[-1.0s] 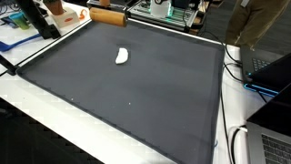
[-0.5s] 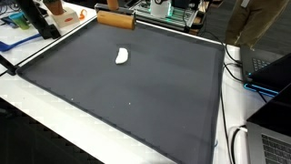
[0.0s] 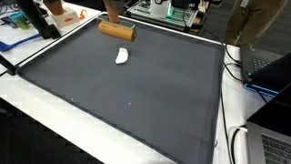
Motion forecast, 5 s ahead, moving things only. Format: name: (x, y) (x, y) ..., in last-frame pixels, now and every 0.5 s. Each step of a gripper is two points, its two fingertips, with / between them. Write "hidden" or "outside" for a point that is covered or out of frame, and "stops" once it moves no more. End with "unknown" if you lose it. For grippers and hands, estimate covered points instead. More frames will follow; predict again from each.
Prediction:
wooden hand roller: (115, 25) (115, 30) (115, 38) (113, 40) (113, 39) (116, 37) (120, 40) (113, 45) (108, 47) (105, 49) (101, 51)
gripper: outside outside (94, 4)/(111, 8) (95, 7)/(113, 13) (95, 8)/(113, 14) (101, 5)/(118, 10) (108, 14)/(123, 19) (87, 20)/(99, 25) (88, 22)/(100, 27) (80, 24)/(87, 31) (78, 26)/(84, 34)

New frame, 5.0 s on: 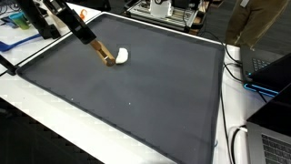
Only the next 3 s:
wooden hand roller: (101, 51) (104, 51) (104, 45) (100, 33) (83, 10) (91, 0) hidden
gripper: (78, 26)/(84, 34) (82, 33)/(88, 39) (85, 30)/(91, 36) (72, 9)/(77, 14) outside outside outside

